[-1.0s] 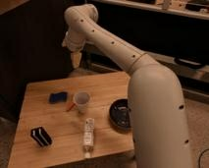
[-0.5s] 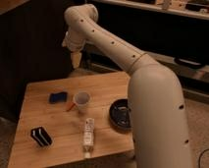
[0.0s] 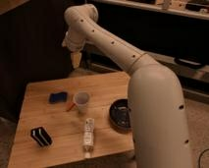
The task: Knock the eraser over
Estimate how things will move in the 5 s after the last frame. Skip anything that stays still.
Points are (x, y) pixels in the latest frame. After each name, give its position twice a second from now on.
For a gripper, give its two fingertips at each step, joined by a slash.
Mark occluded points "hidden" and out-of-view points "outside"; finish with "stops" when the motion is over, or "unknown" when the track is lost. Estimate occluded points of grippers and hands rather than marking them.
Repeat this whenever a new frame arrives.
robot's right gripper: (75, 67)/(64, 47) (75, 67)/(64, 47) (75, 67)/(64, 47) (70, 65)/(58, 46) (58, 71)/(46, 59) (54, 79)/(51, 77) (52, 90)/(51, 89) (53, 90)/(52, 89) (49, 92)/(48, 92) (34, 112)/(32, 111) (27, 132)/(25, 131)

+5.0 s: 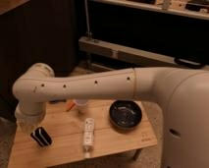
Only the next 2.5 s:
black and white striped eraser: (41, 137) (41, 137) (41, 137) (42, 137) (45, 130) (45, 130)
robot's right gripper: (27, 132)/(25, 131) (27, 146)/(25, 146) (29, 150)/(27, 150) (35, 141)/(33, 141) (45, 127)/(43, 127) (47, 121)/(45, 120)

